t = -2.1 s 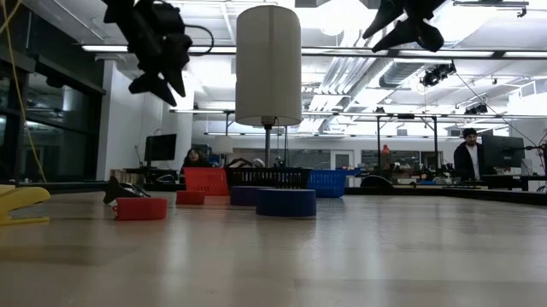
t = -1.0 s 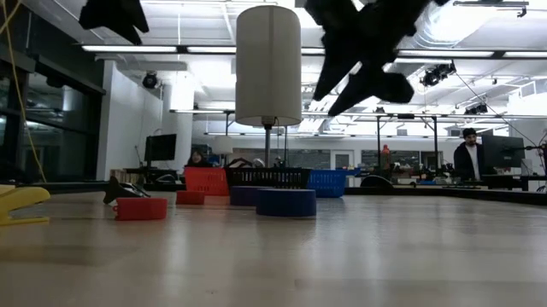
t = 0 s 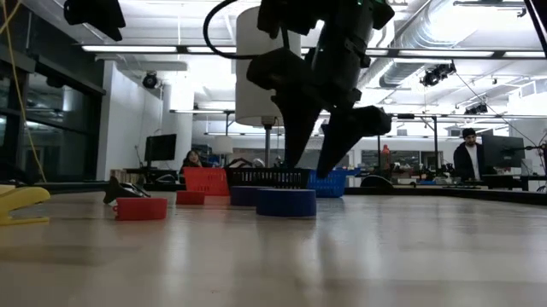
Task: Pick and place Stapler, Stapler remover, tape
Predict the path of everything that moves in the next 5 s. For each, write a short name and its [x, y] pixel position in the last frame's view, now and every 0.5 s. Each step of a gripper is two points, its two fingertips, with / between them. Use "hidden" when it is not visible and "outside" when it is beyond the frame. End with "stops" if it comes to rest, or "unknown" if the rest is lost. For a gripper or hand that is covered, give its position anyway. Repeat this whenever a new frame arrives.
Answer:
blue tape roll: [286, 202] [286, 202] [284, 176] [282, 150] [279, 125] [253, 48] [258, 6] hidden hidden hidden hidden
robot's left gripper: [123, 39]/[126, 27] [118, 38]/[121, 26] [117, 35]/[119, 23] [117, 35]/[119, 23] [128, 29]/[131, 15] outside outside outside outside outside outside
robot's right gripper: [292, 168]/[319, 177] [296, 200]/[327, 205] [316, 204]/[335, 206] [325, 204]/[329, 204] [289, 139]/[292, 140] [255, 62]/[257, 65] [255, 10]/[256, 13] outside outside stops

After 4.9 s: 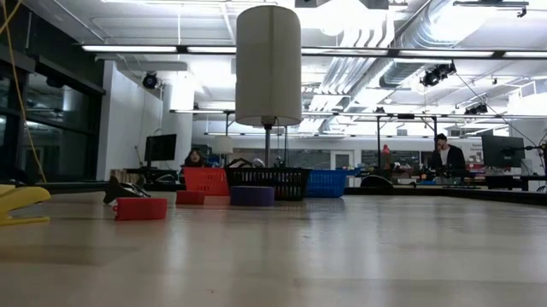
blue tape roll: hidden hidden hidden [216, 17] [205, 47] [195, 92] [197, 134] [203, 155] [205, 158] [206, 158] [210, 172]
robot's left gripper: outside outside outside outside [213, 58]/[216, 56] [204, 93]/[206, 92] [210, 142]/[212, 140] [215, 161]/[216, 160] stops
robot's right gripper: outside outside outside outside [298, 10]/[303, 20] [312, 36]/[320, 43] [317, 44]/[326, 51] stops

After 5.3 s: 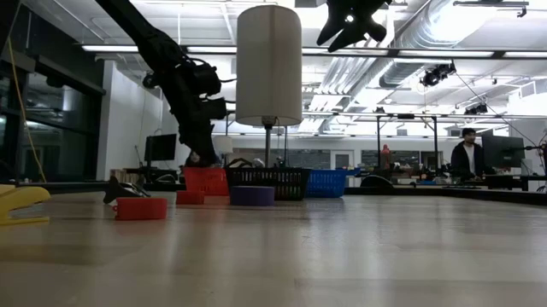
purple tape roll: [252, 196] [252, 196] [252, 196] [252, 196] [252, 196] [252, 196] [252, 196] [253, 196] [259, 196] [268, 181] [234, 40]
robot's left gripper: [212, 163]/[215, 161] [207, 162]/[211, 159] [192, 149]/[196, 147] [178, 124]/[185, 122] [158, 98]/[167, 94] [156, 96]/[166, 91] [157, 96]/[165, 91] [156, 96]/[164, 92] [155, 96]/[164, 92] [154, 96]/[162, 92] [183, 74]/[187, 61]
robot's right gripper: [319, 45]/[329, 51] [318, 45]/[328, 51] [320, 48]/[328, 55] [320, 37]/[321, 47] [307, 36]/[305, 48] [280, 80]/[275, 91] [254, 153]/[250, 155] [253, 198]/[252, 195] [263, 201]/[262, 197] [262, 184]/[262, 184] [230, 31]/[230, 34]

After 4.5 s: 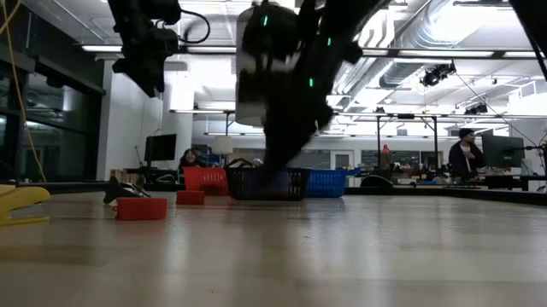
purple tape roll: [268, 181] [234, 40] hidden hidden hidden hidden hidden hidden hidden hidden [202, 35]
robot's left gripper: [154, 96]/[162, 92] [183, 74]/[187, 61] outside outside outside outside outside outside outside outside [202, 33]/[203, 32]
robot's right gripper: [262, 184]/[262, 184] [230, 31]/[230, 34] outside outside outside outside outside outside outside outside outside

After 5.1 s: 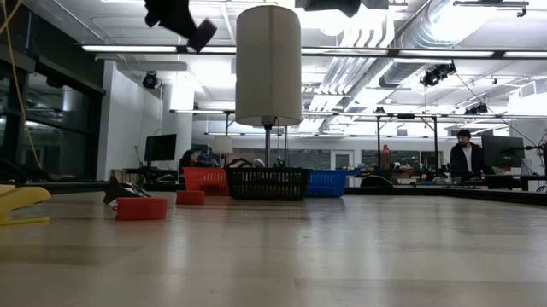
purple tape roll: [202, 35] [197, 94] [202, 137] [206, 157] [211, 161] [213, 168] [213, 176] stops
robot's left gripper: [199, 43]/[200, 42] [189, 102]/[191, 102] [194, 139]/[196, 139] [203, 160]/[205, 160] [206, 161]/[207, 161] [204, 171]/[208, 170] [205, 171]/[213, 169] [208, 156]/[222, 154] [195, 145]/[205, 144] [164, 124]/[172, 121] [155, 117]/[150, 107]
robot's right gripper: outside/[304, 6] [331, 38]/[333, 43] [334, 44]/[338, 48] [336, 46]/[342, 49] [337, 47]/[344, 49] [337, 47]/[345, 49] [337, 47]/[344, 49] [337, 47]/[344, 49] [345, 53]/[351, 55] [349, 57]/[352, 61] [359, 82]/[361, 87]

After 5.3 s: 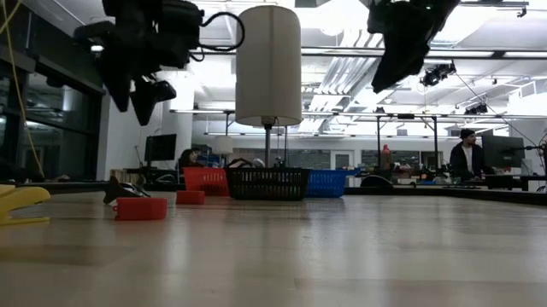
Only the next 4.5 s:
black staple remover: [124, 192] [124, 192] [124, 192] [124, 192] [124, 192] [125, 192] [130, 192] [135, 190] [168, 166] [236, 108]
robot's left gripper: [144, 124]/[124, 111] [155, 139]/[110, 131] [158, 170]/[114, 168] [149, 191]/[103, 192] [146, 196]/[101, 198] [141, 196]/[110, 197] [133, 196]/[119, 197] [132, 196]/[120, 196] [157, 173]/[148, 173] [251, 101]/[248, 101]
robot's right gripper: [372, 88]/[374, 93] [381, 89]/[381, 95] [381, 88]/[381, 94] [381, 88]/[381, 94] [381, 88]/[380, 94] [381, 88]/[380, 94] [381, 88]/[380, 94] [380, 88]/[380, 94] [380, 87]/[380, 93] [354, 57]/[353, 67]

